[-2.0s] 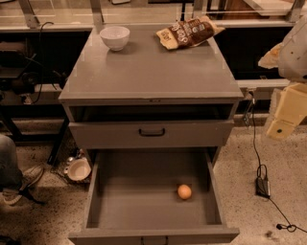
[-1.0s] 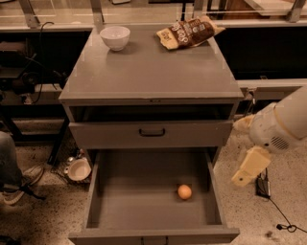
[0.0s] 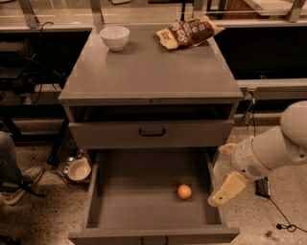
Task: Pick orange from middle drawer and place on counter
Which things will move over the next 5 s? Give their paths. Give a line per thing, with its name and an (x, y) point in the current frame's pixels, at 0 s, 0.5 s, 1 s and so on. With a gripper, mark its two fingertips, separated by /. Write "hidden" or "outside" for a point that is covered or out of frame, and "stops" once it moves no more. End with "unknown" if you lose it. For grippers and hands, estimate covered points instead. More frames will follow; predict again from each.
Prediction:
robot gripper: (210, 203)/(219, 149) (205, 205)/(219, 157) (199, 206)/(216, 162) (193, 207)/(209, 164) (185, 208)/(201, 167) (178, 210)/(193, 169) (171, 211)/(187, 172) (171, 212)/(185, 178) (171, 209)/(181, 184) (174, 205)/(181, 187) (183, 201)/(188, 185)

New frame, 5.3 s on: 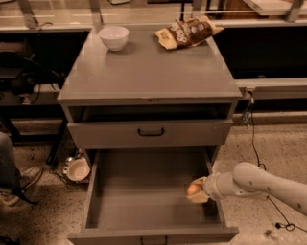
orange: (194, 191) (207, 185) (208, 181) (220, 160) (227, 143) (231, 126) (236, 92) (229, 81) (221, 74) (211, 70) (200, 68)
robot gripper: (189, 198)/(192, 183) (200, 192)/(204, 177) (200, 188)/(204, 174) (210, 167)/(215, 151) (216, 150)/(222, 134) (220, 133)/(225, 117) (223, 99)/(229, 81) (218, 89)/(223, 72) (210, 82)/(215, 65) (201, 77)/(206, 61) (190, 75)/(195, 61)

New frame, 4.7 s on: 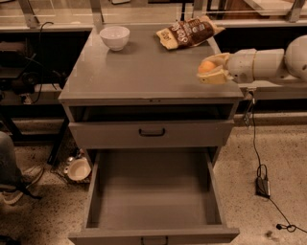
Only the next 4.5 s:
orange: (207, 68) (199, 68) (194, 67) (191, 66) (190, 66) (190, 66) (190, 66) (187, 64) stops
robot gripper: (197, 76)/(202, 60) (189, 75)/(194, 61) (185, 73)/(190, 60) (181, 71)/(189, 59) (180, 71)/(188, 59) (180, 71)/(188, 59) (180, 71)/(188, 59) (183, 80)/(203, 51) (187, 78)/(208, 49) (203, 73)/(228, 44)

